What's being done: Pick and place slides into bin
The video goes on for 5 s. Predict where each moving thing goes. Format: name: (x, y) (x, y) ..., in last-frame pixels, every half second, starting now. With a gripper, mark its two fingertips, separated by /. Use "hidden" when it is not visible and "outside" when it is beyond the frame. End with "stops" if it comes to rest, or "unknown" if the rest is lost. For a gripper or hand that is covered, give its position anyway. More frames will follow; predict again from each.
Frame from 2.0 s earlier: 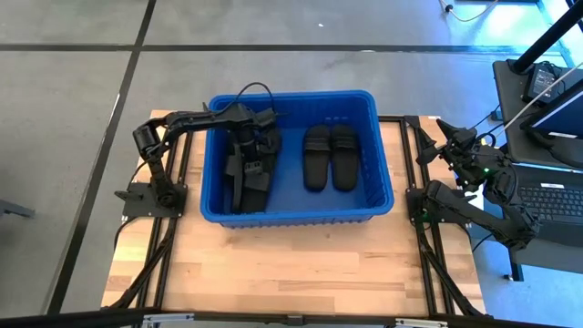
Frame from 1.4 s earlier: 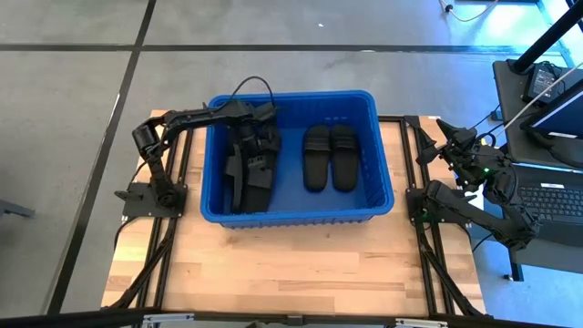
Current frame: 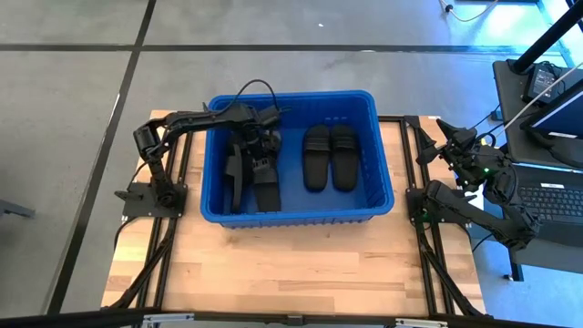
robot's left gripper: (267, 165)/(267, 167) (267, 161)/(268, 167) (274, 153)/(276, 161) (248, 145)/(250, 155) (238, 159)/(240, 169) (239, 161)/(242, 171) (248, 163)/(252, 173) (252, 162)/(255, 172) (279, 137)/(283, 147) (287, 136)/(291, 145) (273, 137)/(276, 146)

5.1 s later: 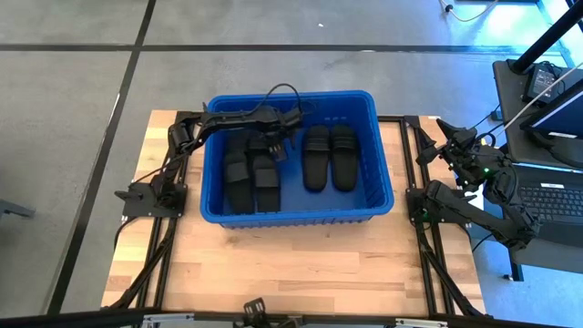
robot's left gripper: (273, 138)/(276, 147) (282, 129)/(287, 138) (301, 113)/(307, 125) (259, 142)/(262, 155) (221, 155)/(221, 167) (192, 129)/(198, 139) (194, 127)/(202, 136) (173, 111)/(185, 115) (161, 108)/(174, 109) (175, 114)/(187, 116) (178, 118)/(190, 120)

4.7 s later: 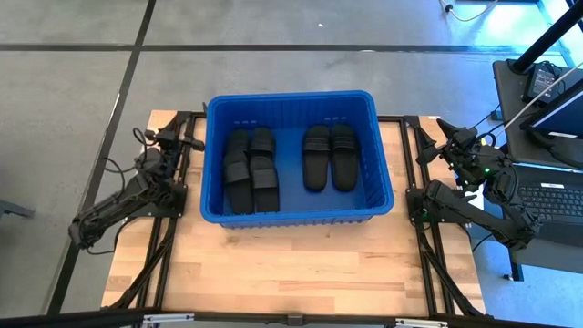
robot's right gripper: (419, 127)/(436, 120) (419, 127)/(436, 120) (419, 127)/(436, 120) (417, 127)/(434, 119) (405, 122)/(422, 117) (405, 123)/(423, 120) (412, 119)/(431, 119) stops

